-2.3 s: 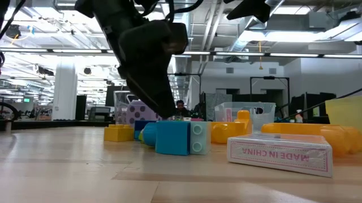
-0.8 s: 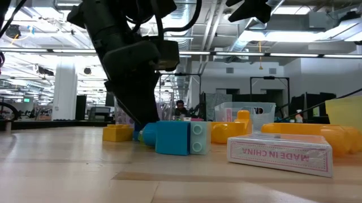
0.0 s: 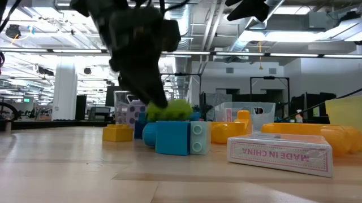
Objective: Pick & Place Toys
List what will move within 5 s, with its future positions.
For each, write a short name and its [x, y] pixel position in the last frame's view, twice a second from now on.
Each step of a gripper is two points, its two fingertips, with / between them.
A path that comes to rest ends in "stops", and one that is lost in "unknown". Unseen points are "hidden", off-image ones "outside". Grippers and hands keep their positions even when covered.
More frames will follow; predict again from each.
lime green curved block: [169, 111] [183, 39] [152, 74] [128, 117] [121, 138] [121, 140] [121, 140] [119, 140] [116, 115] [158, 11] hidden
long flat teal brick: [170, 118] [185, 56] [156, 90] [132, 124] [124, 136] [124, 136] [124, 136] hidden [124, 136] stops
robot's left gripper: [161, 112]/[165, 107] [175, 47]/[177, 31] [158, 70]/[160, 56] [130, 101]/[131, 84] [125, 94]/[118, 61] [139, 97]/[119, 84] [130, 136]/[101, 135] [119, 145]/[95, 142] [106, 132]/[90, 119] [152, 28]/[151, 2] outside
robot's right gripper: [227, 6]/[228, 19] outside/[219, 9] outside/[218, 7] outside/[218, 8] outside/[218, 9] outside/[218, 10] [218, 5]/[219, 16] [218, 5]/[219, 16] [218, 2]/[218, 14] outside outside

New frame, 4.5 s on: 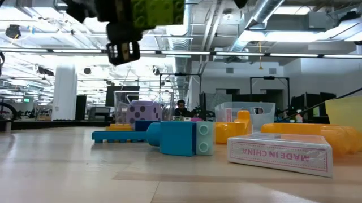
lime green curved block: [158, 11] hidden hidden hidden hidden hidden hidden hidden hidden hidden [282, 48]
robot's left gripper: [152, 28]/[151, 2] outside outside outside outside outside outside outside [191, 12]/outside [183, 13]/outside outside
robot's right gripper: outside outside outside outside outside outside outside outside outside [238, 20]/[236, 27] [305, 43]/[302, 49]

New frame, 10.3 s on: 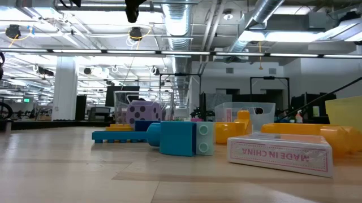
robot's right gripper: outside outside outside outside outside outside outside outside [345, 119]/[345, 119] [336, 118]/[336, 118] [339, 114]/[339, 114]

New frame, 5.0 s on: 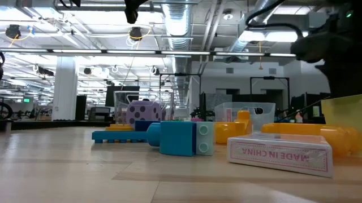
robot's left gripper: outside outside outside outside outside [156, 12]/outside [151, 44]/[155, 25] [142, 60]/[144, 39] [134, 41]/[129, 9] [159, 25]/outside [209, 35]/[216, 10]
robot's right gripper: [339, 114]/[339, 114] [314, 66]/[314, 66] [282, 11]/[282, 11] [284, 2]/[284, 3] [280, 3]/[281, 9] [273, 1]/[277, 16] [272, 2]/[276, 18] [272, 3]/[276, 18] [272, 3]/[276, 18] [273, 3]/[277, 18] [275, 1]/[278, 17]

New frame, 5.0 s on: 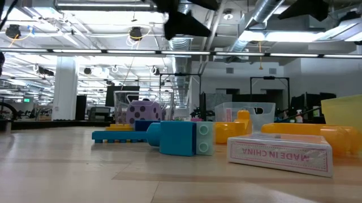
small yellow brick: [119, 133] [119, 133] [119, 133] [119, 133] [119, 133] [110, 133] [94, 132] [89, 132] stops
dark blue brick: [158, 130] [158, 130] [158, 130] [158, 130] [158, 130] [150, 130] [137, 129] [134, 129] stops
robot's left gripper: [209, 35]/[216, 10] [244, 28]/[256, 8] [233, 87]/[234, 89] [228, 104]/[218, 111] [228, 113]/[214, 120] [226, 124]/[214, 131] [213, 133]/[201, 138] [223, 128]/[216, 132] [219, 130]/[214, 133] [216, 132]/[213, 133] [218, 118]/[218, 117]

